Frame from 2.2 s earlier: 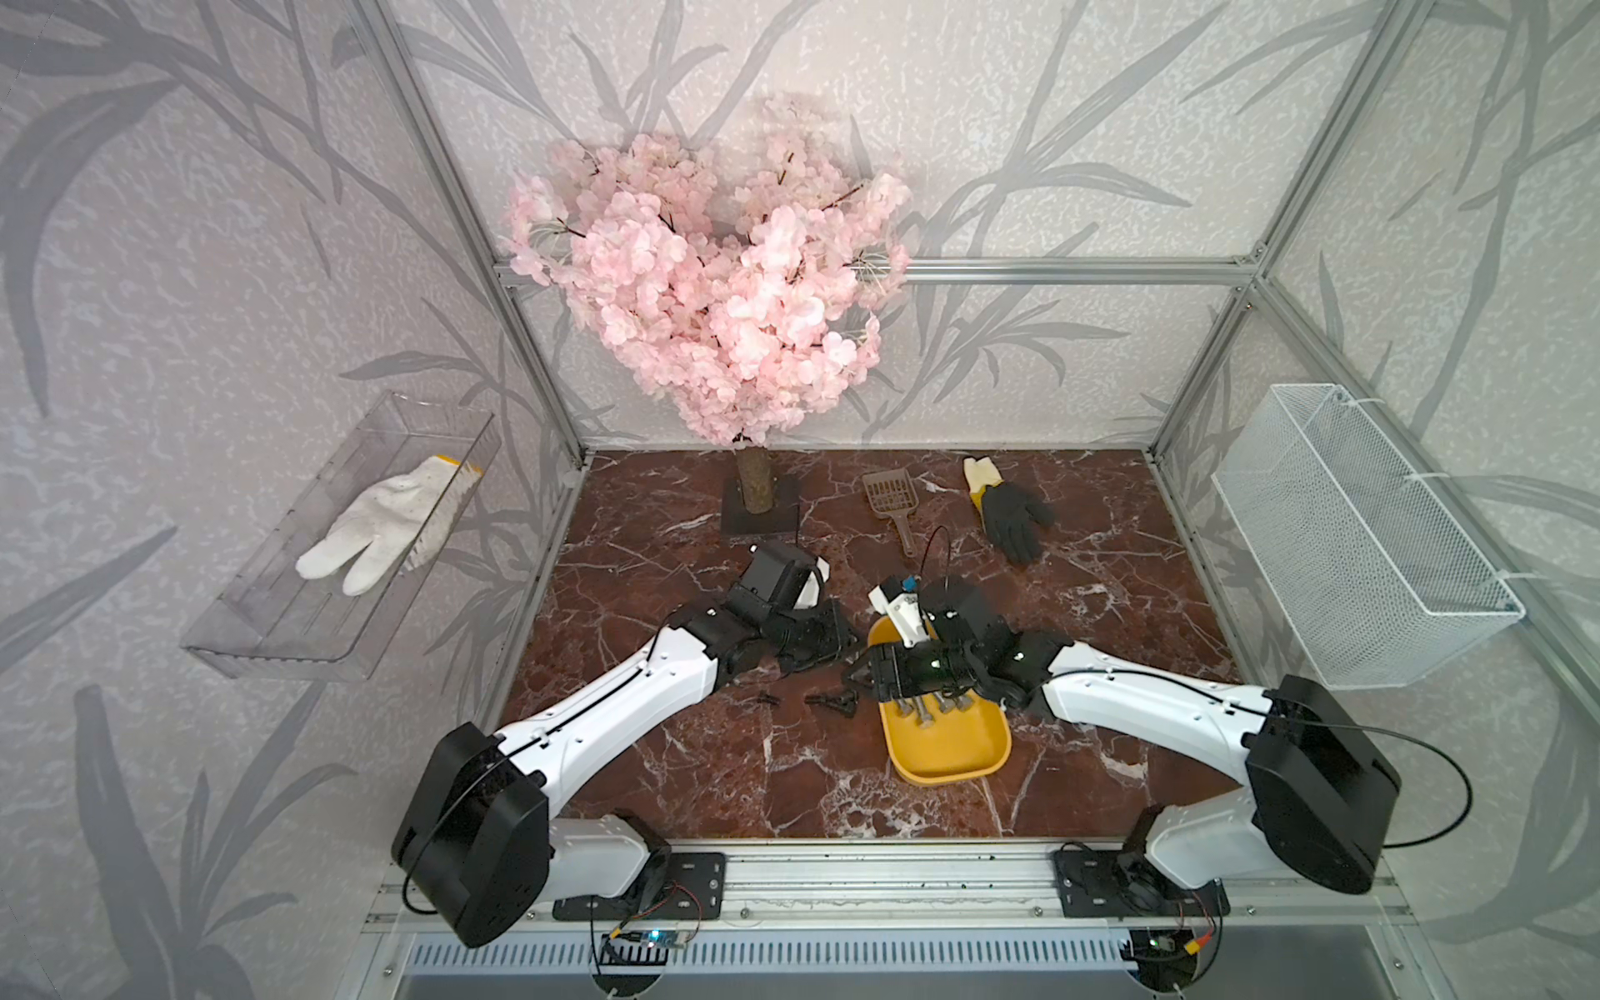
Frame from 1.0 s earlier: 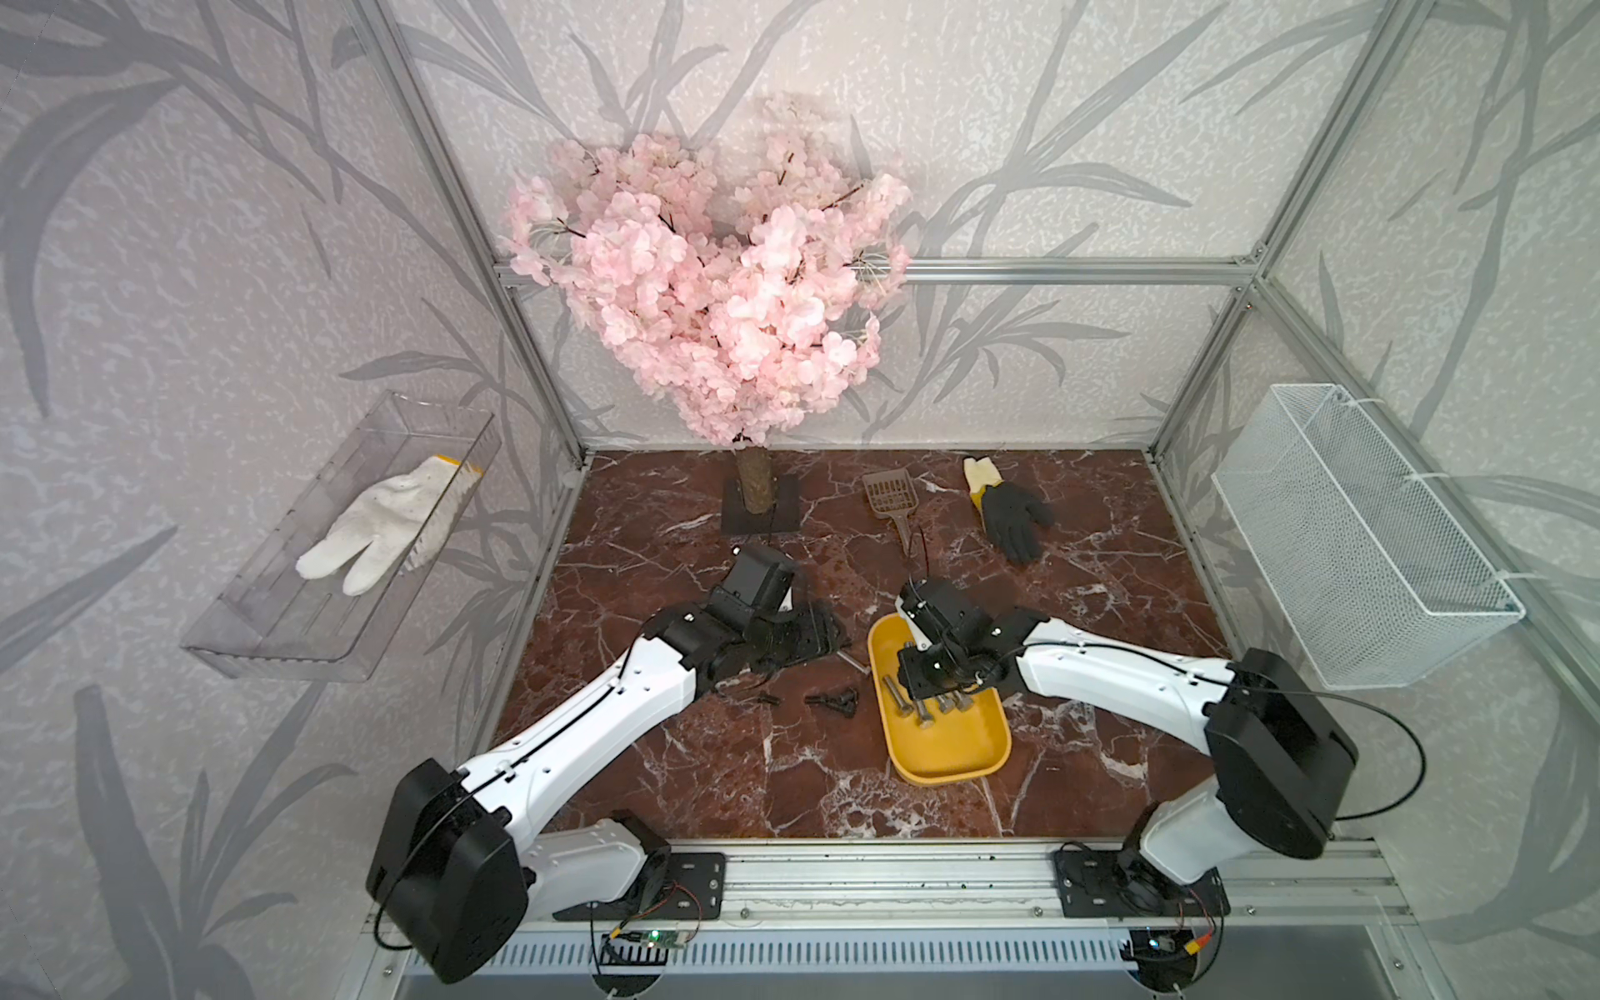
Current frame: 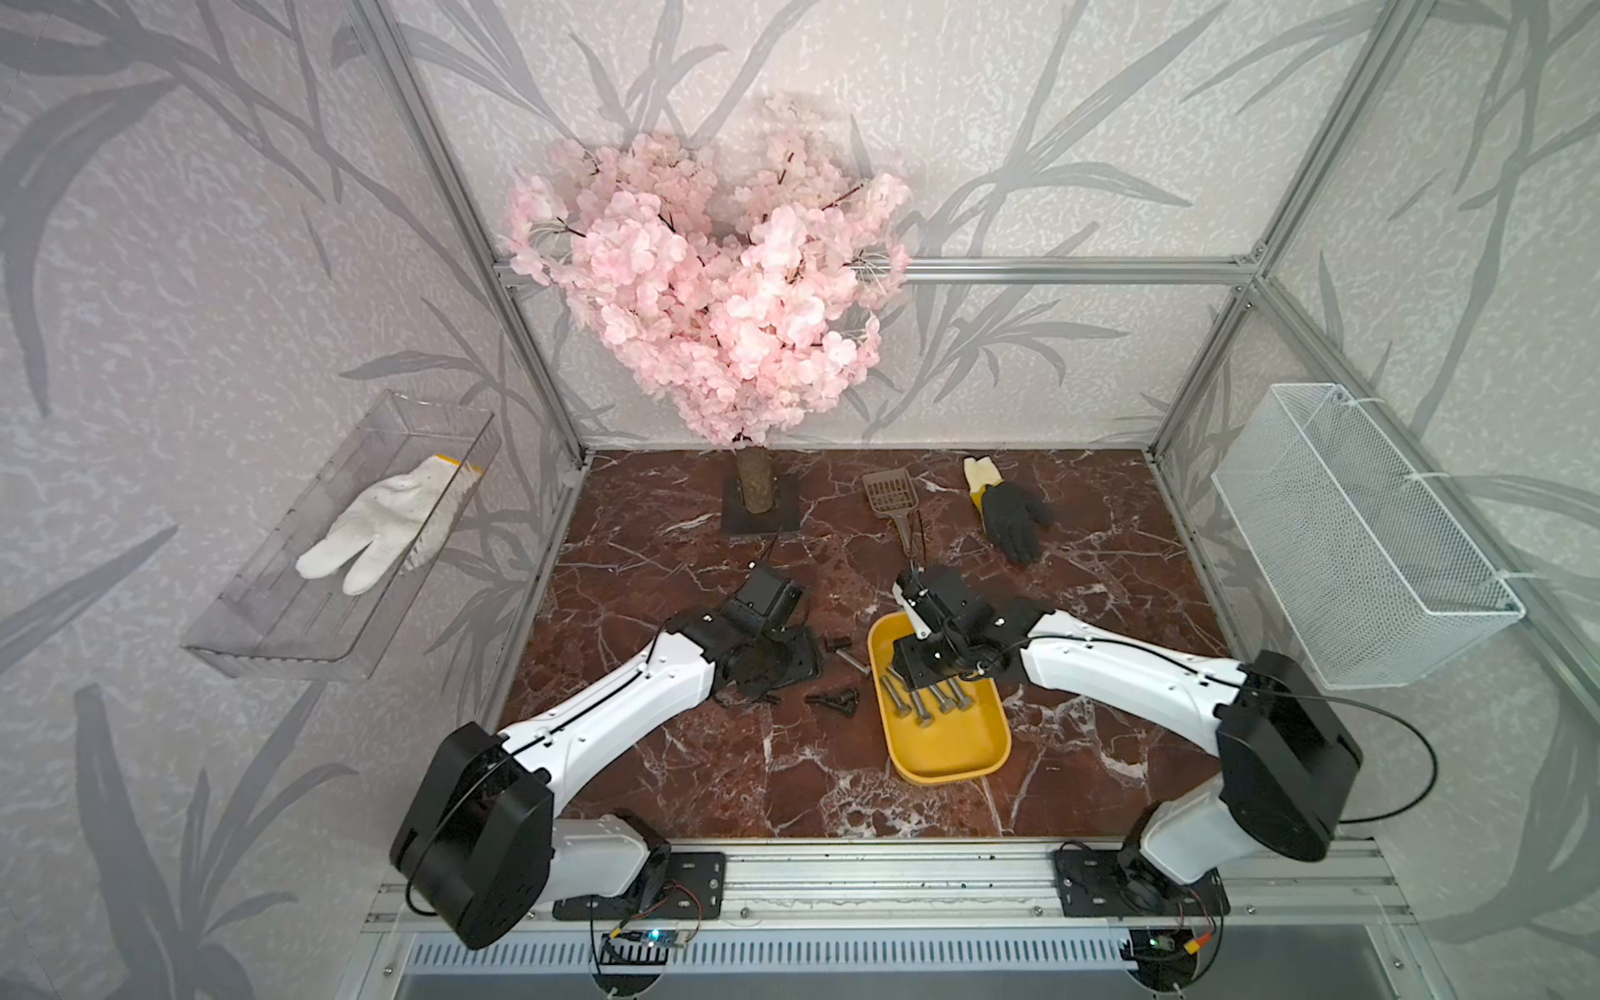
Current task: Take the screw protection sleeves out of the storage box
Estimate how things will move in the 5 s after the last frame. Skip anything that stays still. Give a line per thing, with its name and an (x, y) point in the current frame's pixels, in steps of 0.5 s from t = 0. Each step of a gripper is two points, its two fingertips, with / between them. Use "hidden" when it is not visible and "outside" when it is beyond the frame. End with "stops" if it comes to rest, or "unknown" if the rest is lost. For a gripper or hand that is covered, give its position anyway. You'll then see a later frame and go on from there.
robot's left gripper: (783, 674)/(821, 662) (778, 704)/(783, 702) (777, 725)/(780, 725) (775, 694)/(777, 694) (768, 668)/(785, 664) (747, 685)/(770, 682) (753, 686)/(765, 685) (759, 685)/(763, 684) (806, 664)/(811, 664) (912, 657)/(916, 658) (917, 648)/(921, 648)
robot's right gripper: (895, 665)/(921, 656) (898, 663)/(923, 654) (896, 665)/(921, 656) (896, 665)/(921, 656) (898, 669)/(923, 661) (895, 672)/(920, 663) (895, 672)/(920, 663) (897, 670)/(921, 662) (921, 651)/(949, 646) (999, 638)/(1032, 642) (999, 641)/(1032, 645)

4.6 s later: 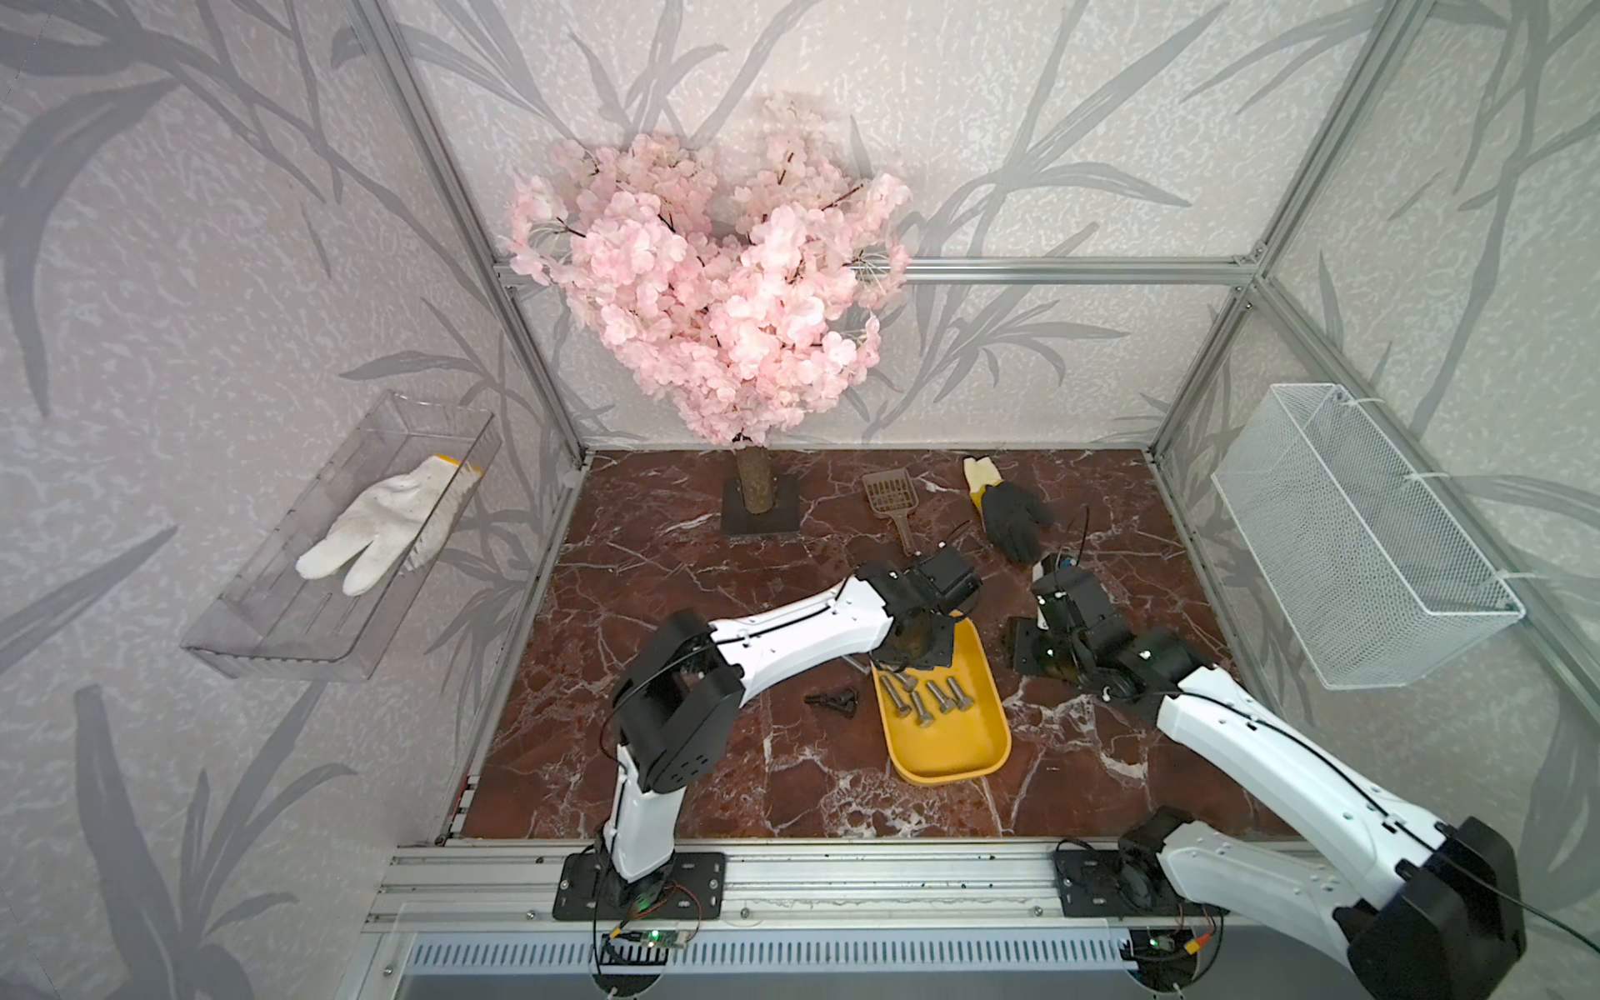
robot's left gripper: (921, 653)/(925, 654) (914, 648)/(921, 647) (907, 639)/(931, 637) (799, 668)/(828, 657) (803, 687)/(818, 669) (792, 702)/(804, 679) (803, 704)/(813, 680) (814, 696)/(820, 682) (819, 689)/(821, 684) (798, 700)/(801, 697) (784, 714)/(797, 703)

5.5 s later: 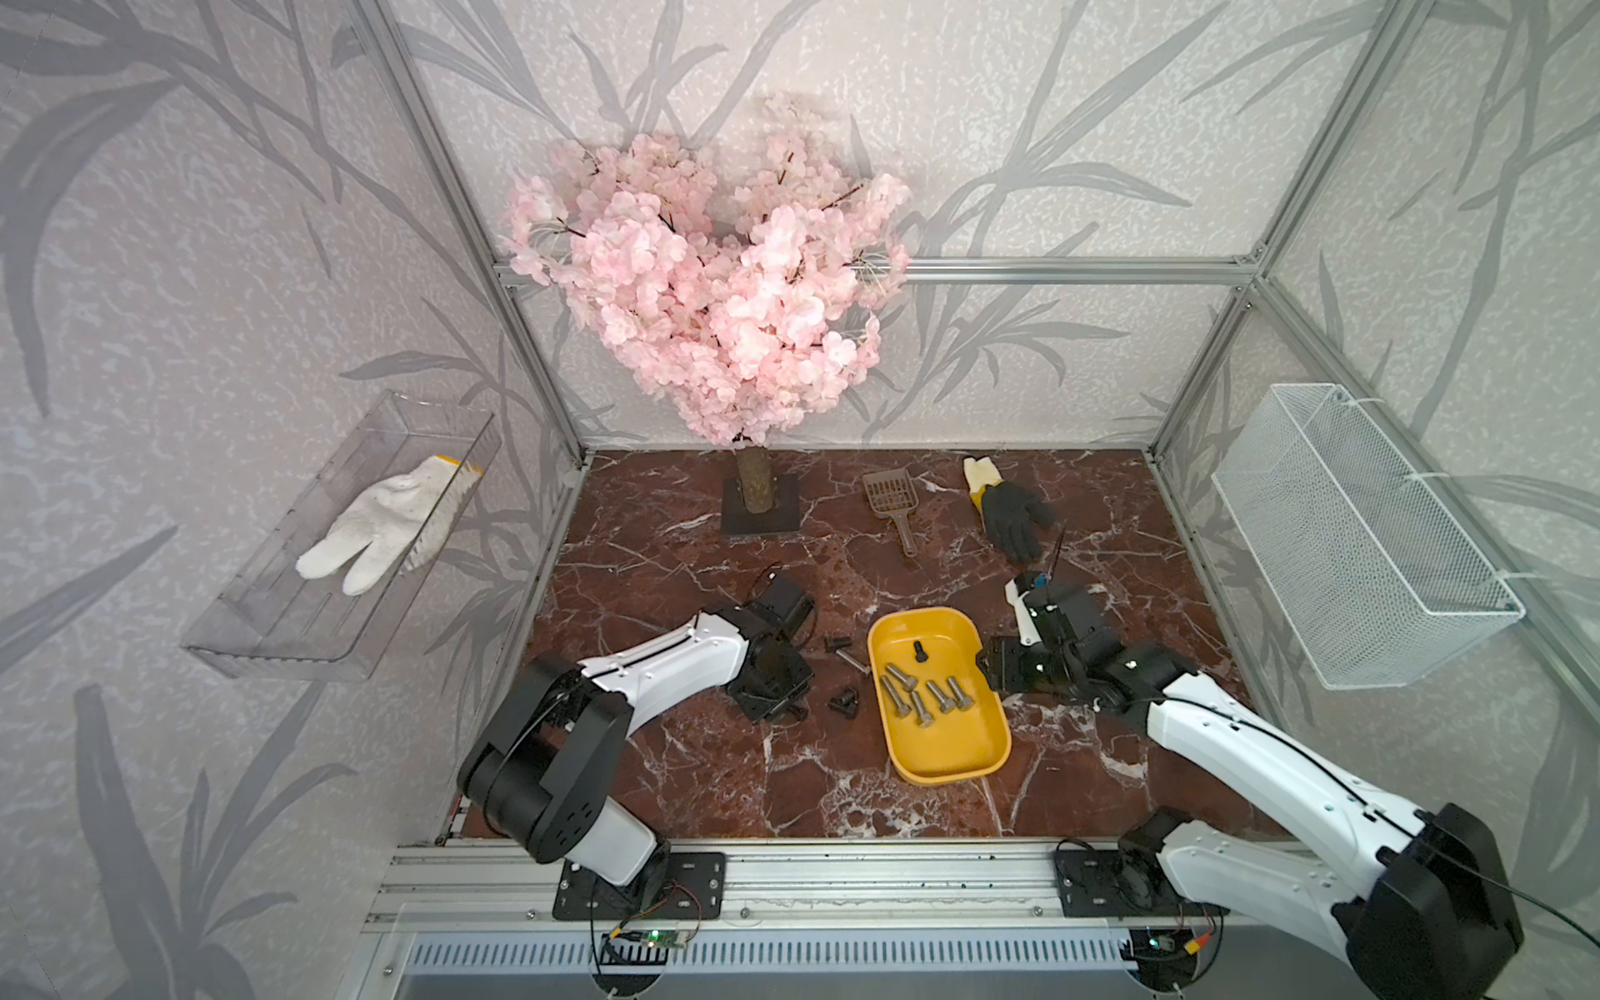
black screw sleeve: (795, 712) (796, 712) (805, 704) (841, 681) (860, 671) (865, 672) (868, 672) hidden hidden (935, 645) (935, 645)
robot's left gripper: (786, 710)/(799, 699) (789, 711)/(795, 705) (807, 700)/(810, 697) (857, 662)/(860, 661) (874, 674)/(878, 673) (878, 673)/(881, 671) (878, 675)/(891, 669) (831, 666)/(860, 653) (806, 667)/(839, 656) (805, 676)/(836, 664) (828, 672)/(850, 658)
robot's right gripper: (976, 660)/(1006, 661) (975, 661)/(1005, 661) (959, 662)/(987, 662) (873, 705)/(893, 701) (865, 702)/(886, 697) (866, 690)/(877, 688) (874, 690)/(880, 689) (927, 673)/(936, 671) (943, 654)/(952, 651) (934, 660)/(957, 653) (939, 653)/(964, 646)

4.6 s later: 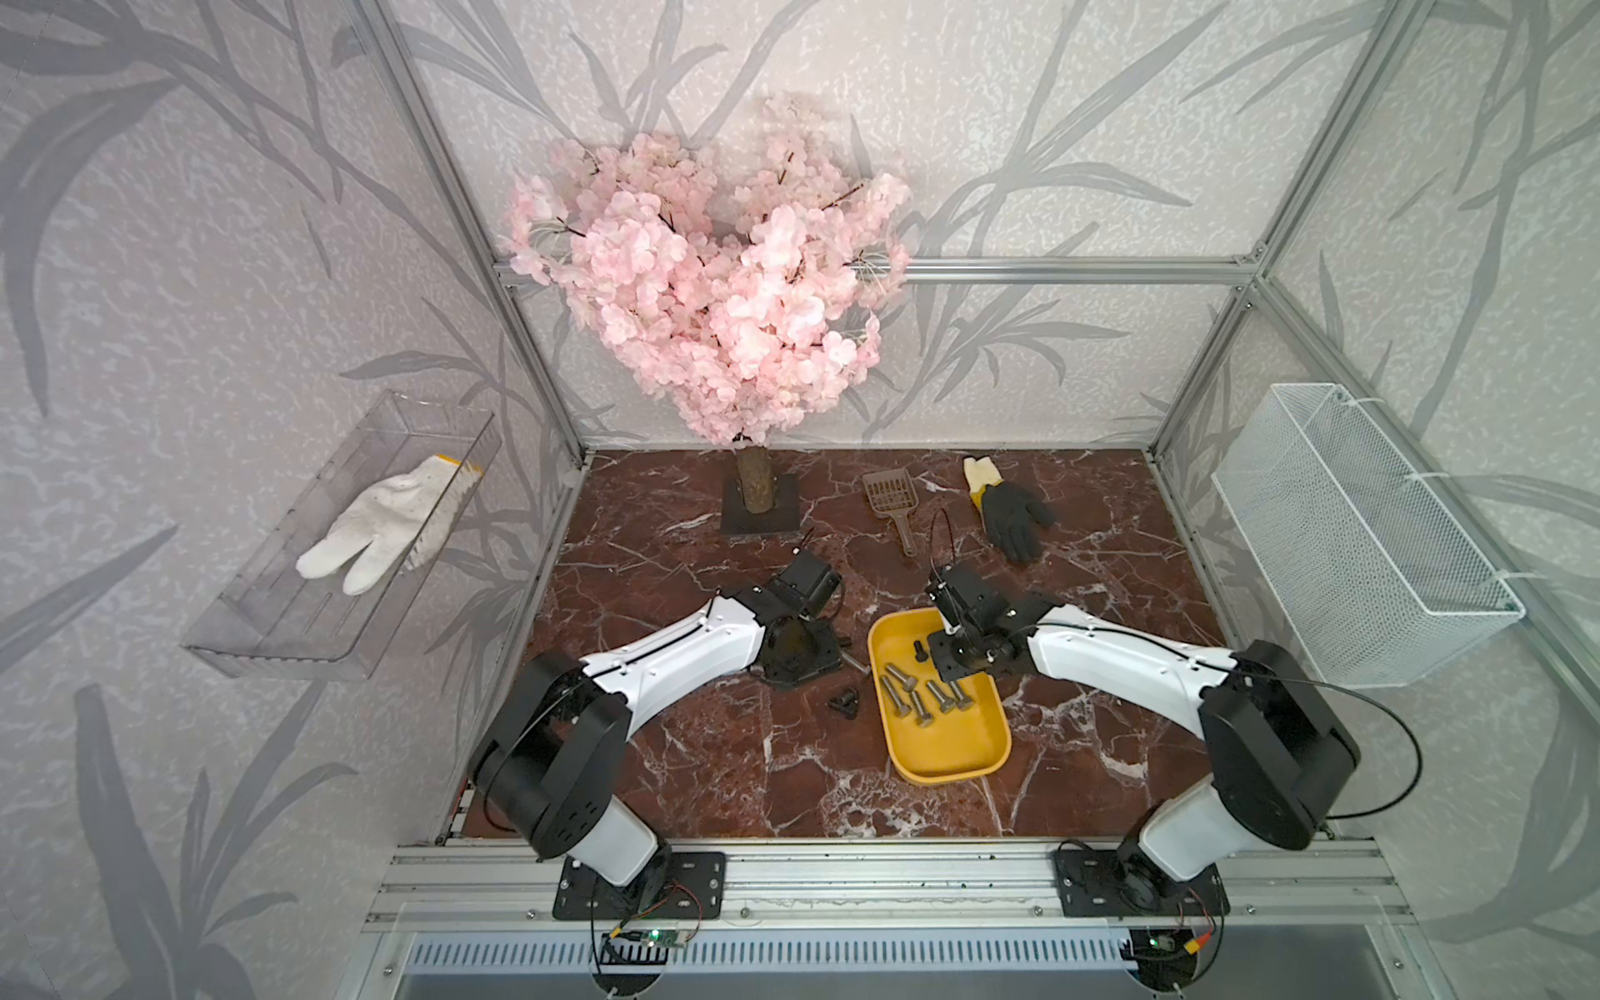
black screw sleeve: (843, 697) (843, 697) (843, 697) (839, 704) (829, 721) stops
robot's left gripper: (809, 678)/(839, 666) (834, 670)/(855, 657) (839, 665)/(859, 652) (846, 666)/(852, 664) (820, 688)/(825, 686) (831, 664)/(836, 663) (842, 664)/(847, 662) (844, 666)/(849, 664) (826, 665)/(853, 655) (809, 666)/(837, 658) (808, 666)/(835, 658)
robot's right gripper: (936, 658)/(960, 650) (942, 660)/(966, 654) (944, 663)/(968, 656) (944, 662)/(968, 655) (940, 660)/(965, 653) (878, 672)/(902, 667) (837, 702)/(860, 697) (832, 689)/(841, 689) (885, 683)/(897, 680) (934, 675)/(947, 671) (931, 679)/(944, 674)

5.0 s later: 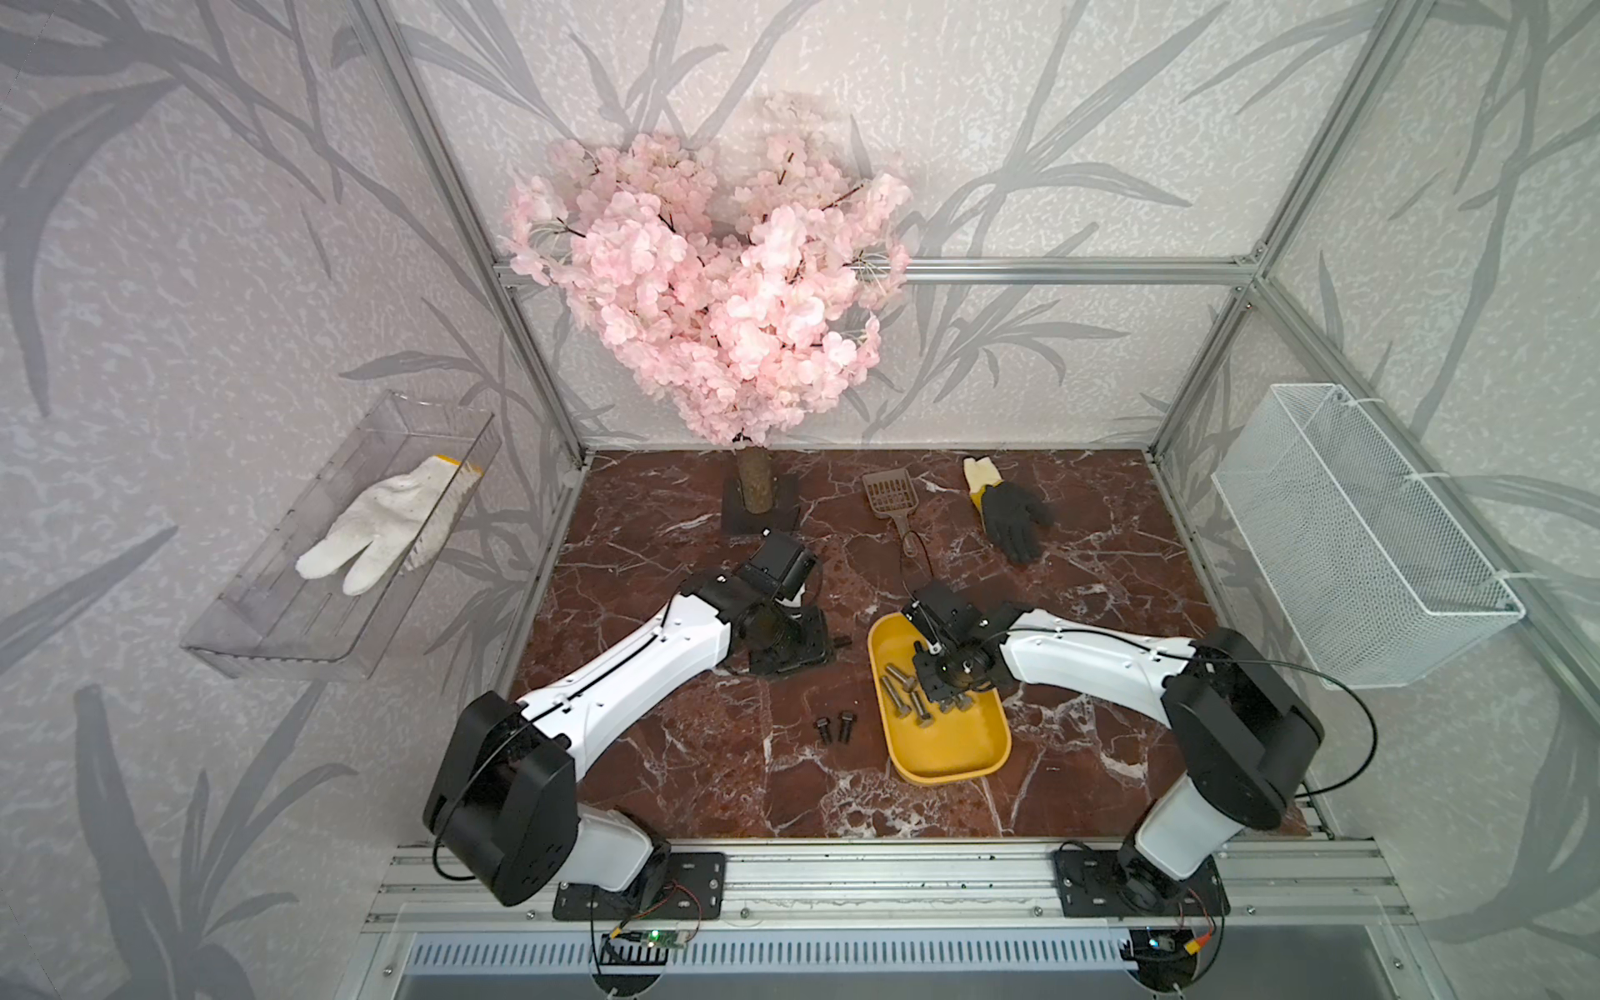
robot's left gripper: (808, 666)/(836, 658) (806, 670)/(833, 662) (805, 709)/(829, 704) (837, 740)/(845, 739) (840, 748)/(840, 748) (819, 751)/(819, 751) (827, 748)/(827, 748) (837, 726)/(837, 726) (835, 701)/(835, 701) (826, 680)/(841, 678) (820, 693)/(834, 692)

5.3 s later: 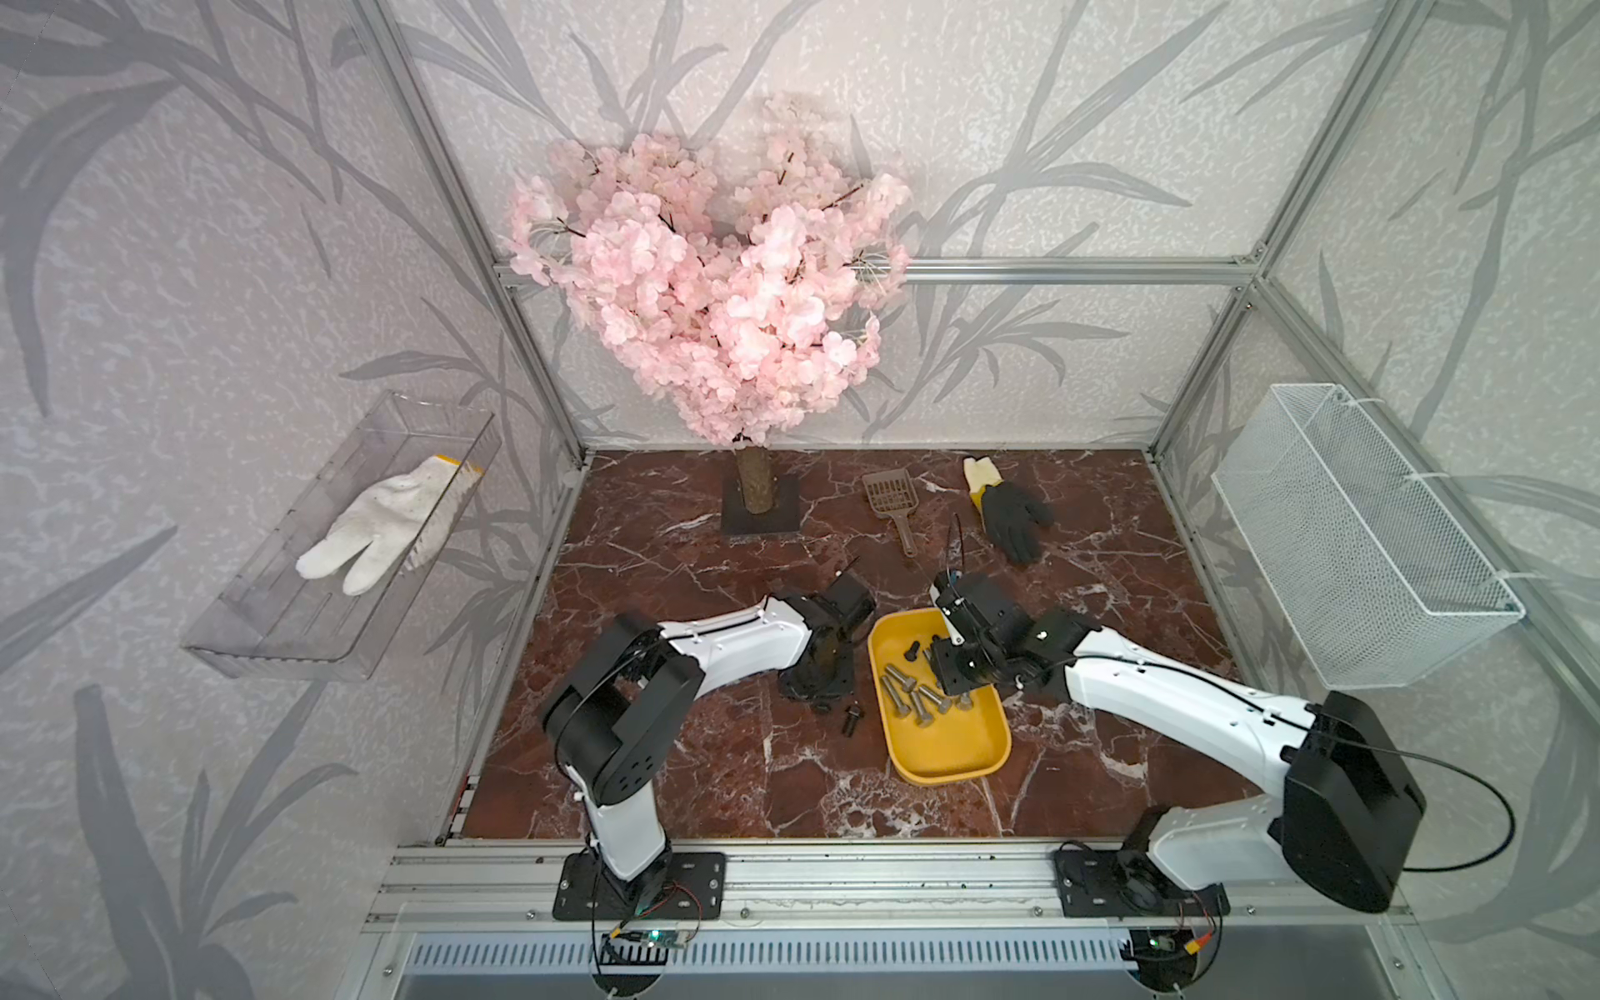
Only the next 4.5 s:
black screw sleeve: (817, 705) hidden (852, 667) (854, 669) (856, 669) (857, 667) hidden hidden hidden hidden
robot's left gripper: (822, 695)/(831, 694) (823, 695)/(828, 695) (845, 670)/(850, 669) (864, 665)/(869, 663) (864, 666)/(869, 663) (866, 662)/(871, 660) (850, 669)/(876, 657) (816, 670)/(847, 660) stops
robot's right gripper: (932, 666)/(956, 659) (932, 665)/(955, 658) (881, 689)/(905, 686) (855, 702)/(878, 701) (851, 686)/(868, 686) (855, 680)/(865, 680) (869, 677)/(879, 676) (905, 664)/(917, 660) (916, 681)/(928, 676) (913, 685)/(933, 677)

